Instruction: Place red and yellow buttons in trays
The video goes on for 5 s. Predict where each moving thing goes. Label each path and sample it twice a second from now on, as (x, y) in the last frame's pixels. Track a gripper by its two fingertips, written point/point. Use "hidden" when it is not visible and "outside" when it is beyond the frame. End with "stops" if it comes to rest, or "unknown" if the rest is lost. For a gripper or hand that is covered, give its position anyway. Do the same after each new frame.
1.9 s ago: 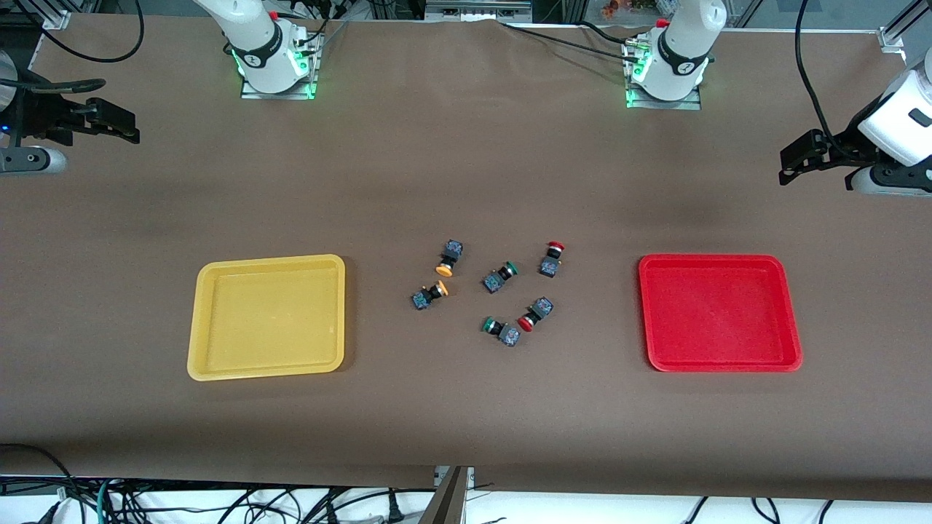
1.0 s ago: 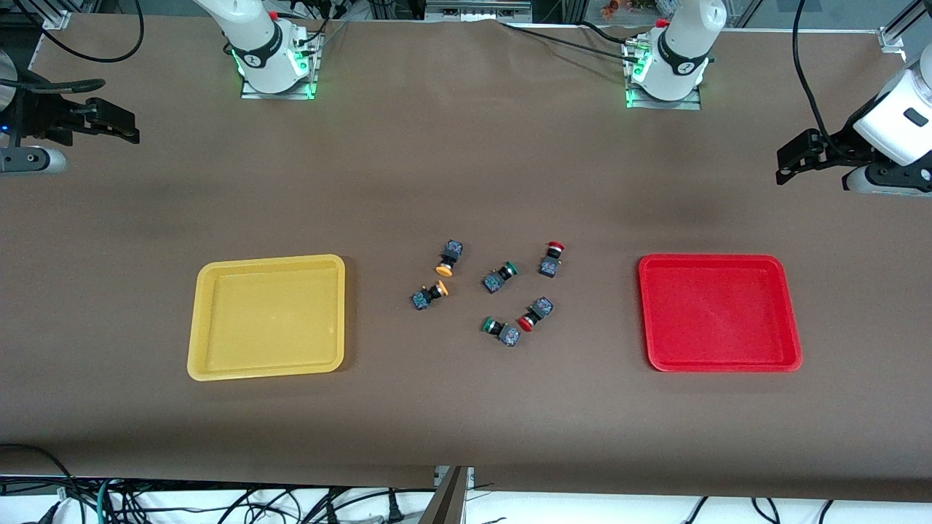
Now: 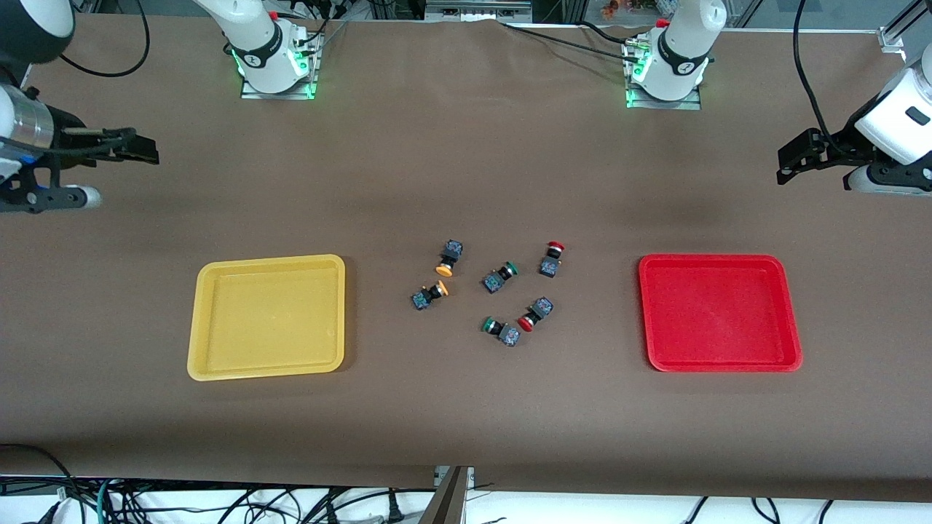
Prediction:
yellow push button: (450, 258) (450, 258) (450, 258) (450, 258) (450, 258) (448, 259) (447, 260) (368, 272) (282, 290) (254, 298) (252, 300)
robot's left gripper: (780, 179)/(841, 183) (770, 176)/(830, 182) (705, 192)/(756, 202) (596, 248)/(637, 266) (548, 255)/(583, 274) (533, 254)/(566, 271) (531, 254)/(559, 268) (545, 258)/(559, 266) (611, 263)/(627, 273) (694, 289)/(707, 302) (684, 294)/(699, 315)
robot's right gripper: (97, 162)/(155, 159) (170, 201)/(223, 201) (302, 247)/(344, 261) (401, 249)/(436, 266) (421, 251)/(454, 268) (431, 250)/(459, 264) (438, 256)/(452, 263) (383, 261)/(399, 266) (273, 290)/(289, 294) (243, 298)/(259, 301) (240, 299)/(274, 300)

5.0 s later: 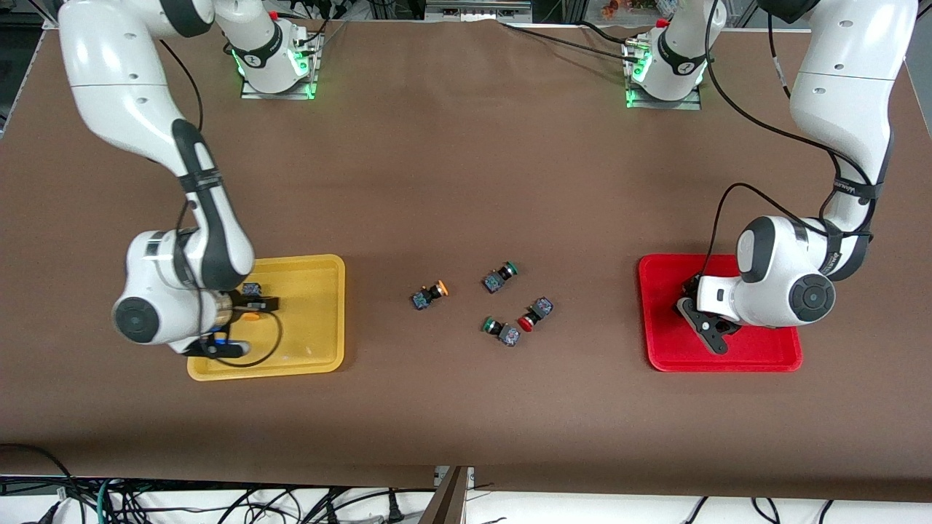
yellow push button: (430, 294) (430, 294) (430, 294) (430, 294) (427, 293) (373, 283) (295, 286) (295, 291) stops
red push button: (536, 313) (536, 313) (536, 313) (536, 313) (536, 313) (556, 316) hidden (759, 323) stops
robot's left gripper: (684, 294)/(699, 315) (643, 284)/(670, 317) (552, 286)/(578, 318) (520, 299)/(546, 328) (526, 301)/(547, 327) (544, 310)/(555, 322) (619, 291)/(632, 304) (735, 315)/(746, 329) (741, 314)/(759, 341) (745, 277)/(771, 314) (722, 207)/(770, 238)
robot's right gripper: (240, 299)/(274, 300) (338, 277)/(373, 295) (389, 281)/(414, 309) (405, 283)/(427, 311) (409, 294)/(418, 307) (353, 291)/(368, 299) (274, 301)/(291, 303) (278, 302)/(302, 305) (232, 290)/(274, 289) (157, 251)/(206, 247) (118, 181)/(175, 174)

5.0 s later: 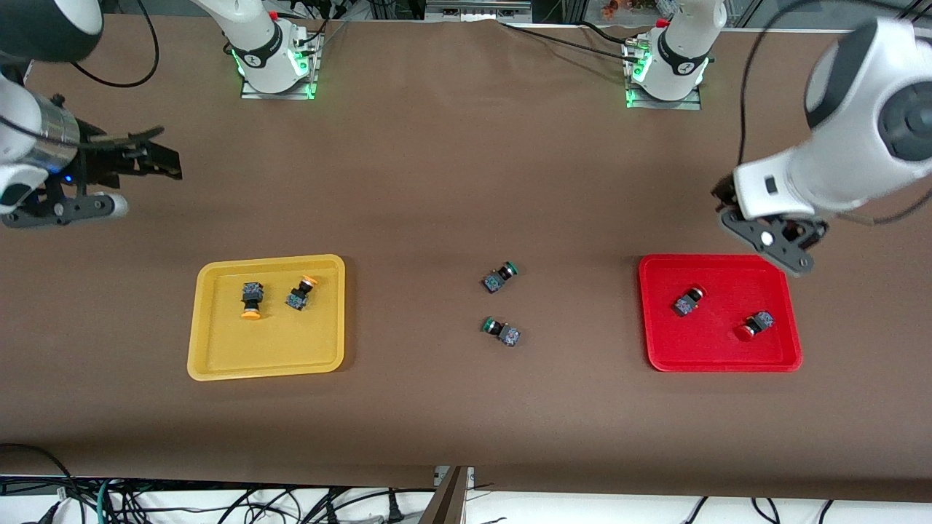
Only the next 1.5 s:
robot's left gripper: (722, 207)/(770, 238) (745, 175)/(806, 194) (778, 198)/(837, 202) (771, 172)/(830, 176)
robot's right gripper: (118, 181)/(175, 174) (47, 133)/(111, 129) (65, 121)/(128, 116) (67, 125)/(130, 120)

